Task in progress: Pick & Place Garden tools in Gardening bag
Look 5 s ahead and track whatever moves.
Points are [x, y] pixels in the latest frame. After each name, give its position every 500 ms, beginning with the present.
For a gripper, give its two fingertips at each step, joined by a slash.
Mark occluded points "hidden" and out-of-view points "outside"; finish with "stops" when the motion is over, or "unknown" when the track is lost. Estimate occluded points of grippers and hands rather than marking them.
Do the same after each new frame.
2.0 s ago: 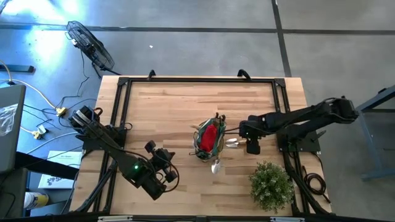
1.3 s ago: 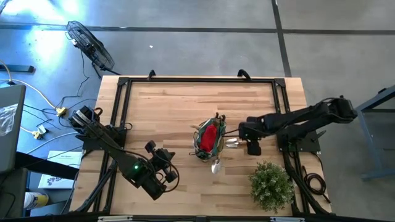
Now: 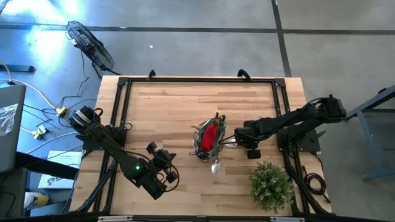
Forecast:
narrow trowel with wooden handle: [238, 142] [239, 140] [235, 139] [232, 138] [232, 133] [229, 129] [223, 128] [221, 128] stops
robot's right gripper: [247, 143]/[246, 142] [246, 142]/[246, 140] [245, 142]/[245, 141] [233, 150]/[232, 147] [233, 134]/[233, 131] [227, 136]/[227, 134] [222, 130]/[222, 128] stops

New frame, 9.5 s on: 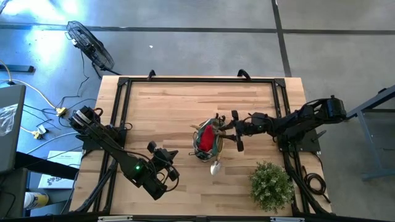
narrow trowel with wooden handle: [218, 131] [218, 133] [218, 131] [221, 131] [224, 130] stops
robot's left gripper: [178, 151]/[178, 151] [178, 151]/[178, 151] [178, 151]/[178, 151] [178, 151]/[178, 151] [178, 148]/[178, 148] [177, 147]/[177, 147] [175, 144]/[175, 144] [175, 142]/[175, 142] stops
robot's right gripper: [219, 136]/[218, 131] [216, 138]/[215, 132] [216, 135]/[216, 133] [219, 132]/[219, 129] [221, 128]/[221, 125] [223, 127]/[224, 125] [226, 127]/[226, 125] [230, 130]/[230, 128] [228, 126]/[229, 124] [223, 128]/[224, 126] [224, 126]/[224, 124]

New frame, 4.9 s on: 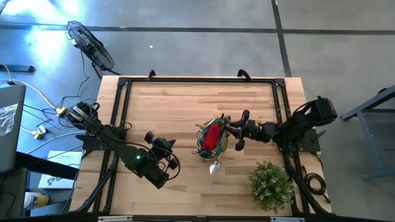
robot's right gripper: [224, 126]/[224, 124] [224, 125]/[224, 123] [223, 128]/[224, 123] [223, 127]/[225, 121] [224, 125]/[226, 120] [223, 131]/[224, 127] [224, 133]/[225, 131] [224, 134]/[225, 130] [224, 133]/[225, 129] [224, 134]/[225, 132] [225, 135]/[225, 133]

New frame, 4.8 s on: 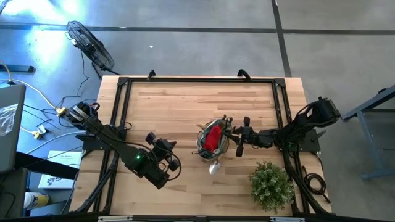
robot's right gripper: [224, 134]/[225, 133] [224, 137]/[225, 132] [223, 139]/[225, 130] [223, 141]/[225, 130] [224, 136]/[229, 125] [226, 138]/[231, 127] [227, 136]/[233, 125] [228, 139]/[234, 129] [232, 141]/[238, 130] [237, 157]/[239, 143] [237, 166]/[234, 154]

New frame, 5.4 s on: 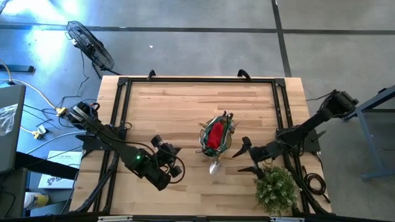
robot's left gripper: [181, 148]/[181, 148] [182, 147]/[182, 147] [185, 145]/[185, 145] [185, 145]/[185, 145] [179, 135]/[179, 135] [181, 128]/[181, 128] [185, 127]/[185, 127] stops
robot's right gripper: [237, 171]/[233, 158] [238, 170]/[233, 158] [241, 172]/[233, 161] [236, 165]/[229, 154] [231, 166]/[224, 156] [229, 167]/[222, 158] [225, 160]/[220, 150] [226, 160]/[220, 150] [225, 161]/[220, 153] stops

